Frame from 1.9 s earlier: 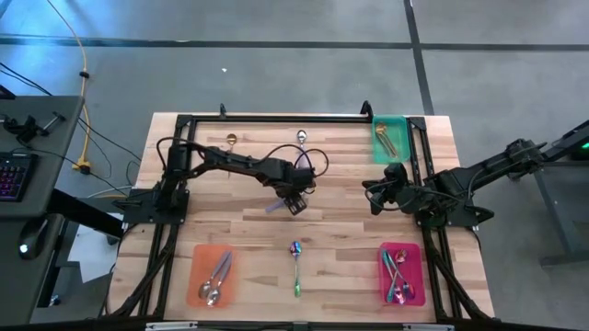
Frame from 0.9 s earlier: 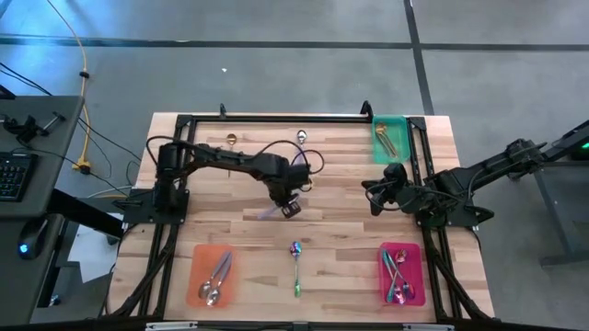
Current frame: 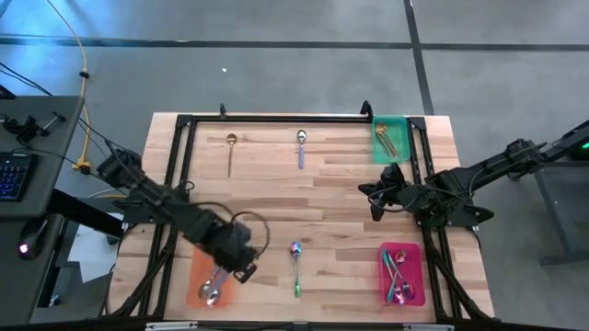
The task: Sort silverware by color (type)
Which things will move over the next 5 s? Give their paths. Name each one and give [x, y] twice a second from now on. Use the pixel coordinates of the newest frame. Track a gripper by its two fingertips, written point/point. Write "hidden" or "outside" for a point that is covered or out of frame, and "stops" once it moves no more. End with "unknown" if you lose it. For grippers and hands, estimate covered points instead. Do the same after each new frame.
silver spoon with lavender handle: [224, 269] [208, 278] [203, 275] stops
gold spoon: [231, 154] [231, 154] [231, 154] [231, 154] [231, 154] [231, 154] [231, 154] [233, 154] [256, 154] [281, 155] [287, 157]
robot's left gripper: [235, 266]/[235, 266] [216, 267]/[216, 267] [212, 266]/[214, 267] [216, 259]/[216, 259] [229, 209]/[229, 209] [234, 160]/[235, 160] [229, 150]/[234, 151] [231, 153]/[232, 153] [258, 155]/[258, 156] [286, 149]/[286, 149] [289, 153]/[289, 153]
robot's right gripper: [358, 187]/[358, 187] [358, 184]/[358, 184] [358, 181]/[358, 181] [355, 180]/[355, 180] [337, 171]/[337, 171] [335, 159]/[335, 159] [336, 155]/[336, 155] [335, 156]/[335, 156] [332, 163]/[332, 163] [306, 172]/[308, 170] [285, 167]/[287, 164]

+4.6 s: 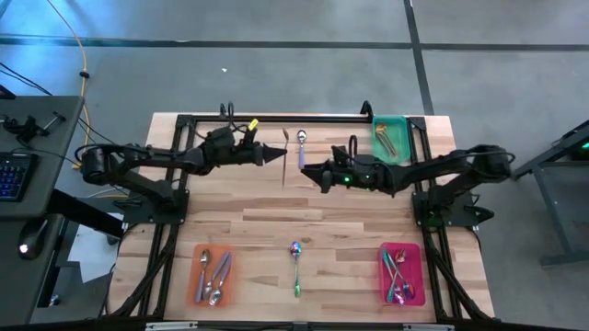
gold spoon: [285, 155] [287, 157] [287, 156] [287, 154] [300, 141] [356, 129] [390, 132] [392, 134] [390, 132] stops
robot's right gripper: [302, 170]/[305, 167] [282, 167]/[284, 164] [278, 165]/[278, 165] [279, 165]/[279, 165] [286, 156]/[286, 156] [355, 134]/[355, 134] [394, 147]/[394, 147] [395, 146]/[395, 146] [388, 135]/[388, 135] stops

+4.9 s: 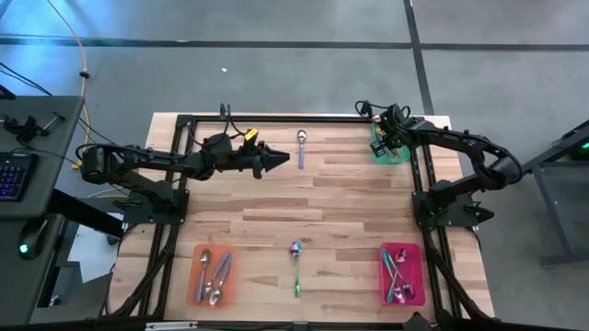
silver spoon with lavender handle: [301, 149] [301, 149] [301, 149] [301, 149] [301, 149] [301, 149] [301, 150] [298, 155] [292, 167] [281, 177] [240, 220]
robot's left gripper: [290, 156]/[290, 158] [290, 156]/[290, 158] [290, 156]/[290, 158] [290, 156]/[290, 158] [290, 165]/[291, 166] [301, 157]/[304, 159] [296, 157]/[303, 159] [288, 164]/[292, 167] [276, 176]/[277, 177] [271, 184]/[272, 185] [226, 241]/[227, 242]
robot's right gripper: [388, 140]/[388, 140] [389, 141]/[389, 141] [390, 141]/[390, 141] [389, 138]/[396, 135] [369, 134]/[369, 134] [361, 143]/[361, 143] [358, 149]/[358, 149] [358, 150]/[358, 150] [358, 150]/[358, 150] [356, 152]/[356, 152] [353, 153]/[353, 153]

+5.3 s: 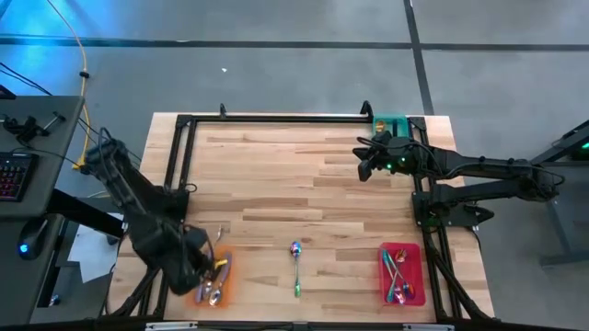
silver spoon with lavender handle: [212, 251] [214, 270] [216, 274] stops
iridescent rainbow spoon: [296, 268] [296, 268] [296, 268] [296, 268] [296, 268] [296, 268] [297, 267] [300, 265] [314, 257] [351, 251] [361, 249]
robot's left gripper: [204, 267]/[205, 267] [203, 287]/[204, 287] [198, 288]/[203, 293] [226, 250]/[226, 250] [244, 220]/[244, 220] [238, 213]/[238, 213] [230, 206]/[230, 206] [228, 204]/[228, 204] [232, 197]/[232, 197] [233, 182]/[233, 182] [232, 171]/[232, 171]
robot's right gripper: [352, 151]/[352, 151] [354, 147]/[354, 147] [351, 153]/[351, 153] [332, 188]/[332, 188] [323, 202]/[323, 202] [301, 221]/[302, 221] [294, 259]/[302, 256] [296, 260]/[298, 259] [312, 248]/[312, 248] [367, 256]/[367, 256] [366, 243]/[368, 243]

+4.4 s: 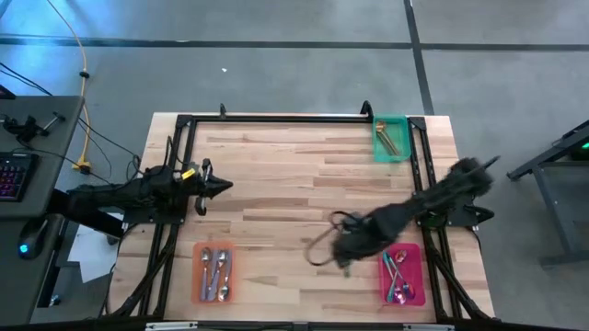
iridescent rainbow spoon: [349, 252] [359, 249] [369, 247] [373, 246] [350, 240] [339, 236] [339, 236] [336, 238] [331, 237] [345, 243] [388, 258]
robot's left gripper: [233, 185]/[233, 185] [232, 173]/[232, 173] stops
robot's right gripper: [353, 251]/[353, 251] [370, 247]/[371, 247] [373, 226]/[378, 226] [379, 231]/[379, 231] [360, 230]/[360, 230] [343, 219]/[349, 218] [350, 216]/[357, 213] [347, 223]/[351, 221] [343, 221]/[343, 221] [347, 218]/[347, 218] [414, 235]/[414, 235]

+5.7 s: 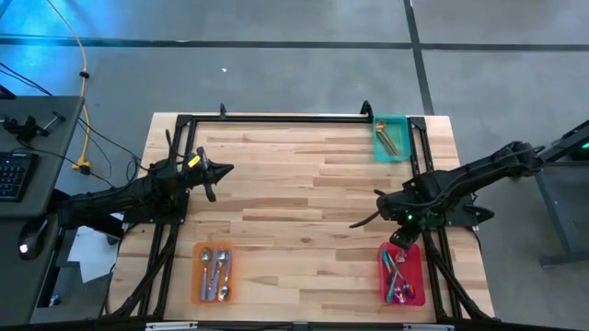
robot's left gripper: [234, 167]/[234, 167] [233, 164]/[233, 164] [233, 163]/[233, 163] [232, 161]/[232, 161] [228, 153]/[228, 153] stops
robot's right gripper: [406, 248]/[407, 246] [378, 229]/[379, 228] [328, 185]/[328, 185] [340, 167]/[340, 167] [354, 174]/[354, 174] [372, 167]/[372, 167] stops

